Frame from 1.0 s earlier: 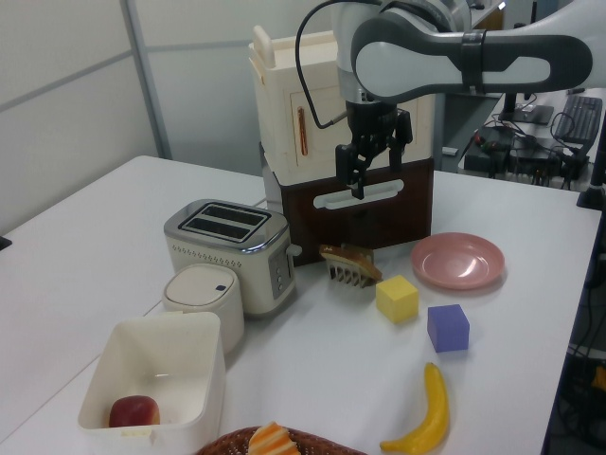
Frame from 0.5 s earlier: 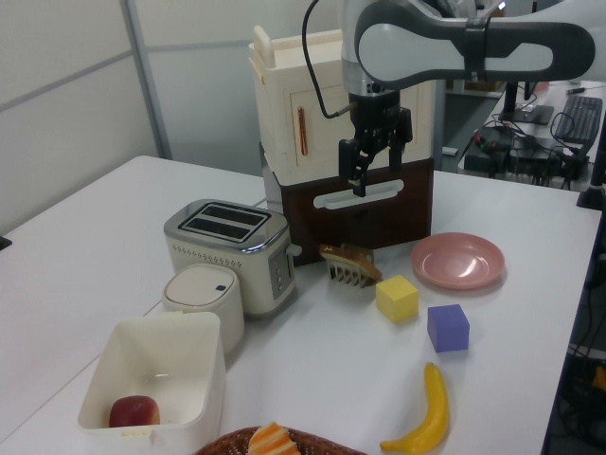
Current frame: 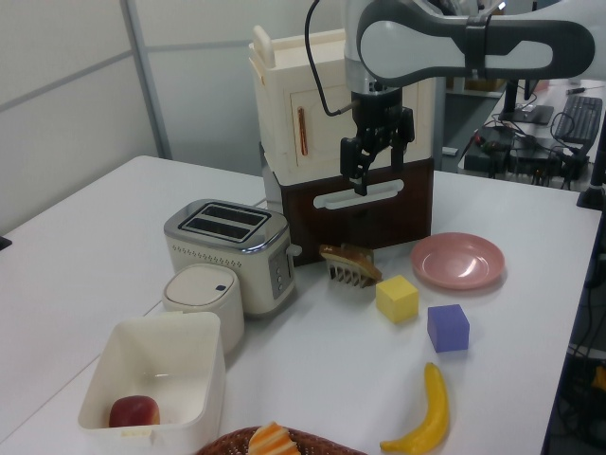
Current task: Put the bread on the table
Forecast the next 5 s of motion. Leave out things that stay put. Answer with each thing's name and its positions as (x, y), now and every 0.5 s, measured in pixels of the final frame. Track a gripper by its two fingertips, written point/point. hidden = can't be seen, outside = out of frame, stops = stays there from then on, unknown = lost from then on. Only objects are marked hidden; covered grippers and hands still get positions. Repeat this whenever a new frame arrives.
gripper: (397, 171)/(363, 194) (394, 177)/(360, 198) (394, 176)/(360, 197) (394, 178)/(360, 198) (393, 179)/(359, 200) (369, 212)/(332, 233) (334, 279)/(300, 311) (332, 355)/(308, 404) (302, 379)/(276, 428) (292, 416)/outside (291, 411)/outside

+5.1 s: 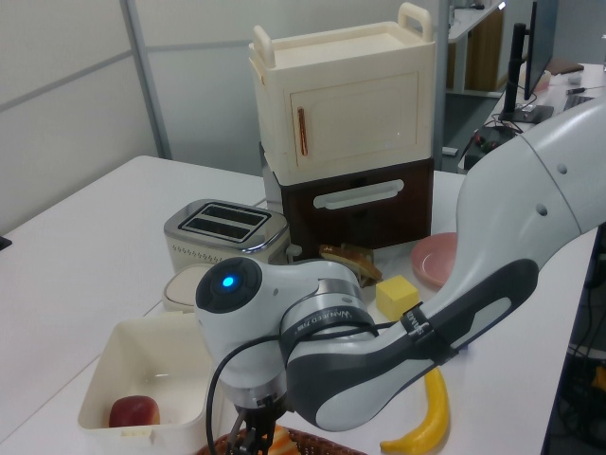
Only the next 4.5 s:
striped bread roll: (276, 445) (282, 444) (285, 446) (279, 426) (285, 355) (308, 314) (317, 312) (322, 317) stops
gripper: (288, 413)/outside (282, 422)/outside (276, 437)/(273, 442) (265, 400)/(263, 404) (278, 318)/(276, 321) (307, 280)/(304, 283) (324, 274)/(312, 285) (347, 249)/(313, 281) (389, 180)/(348, 206) (404, 167)/(366, 191)

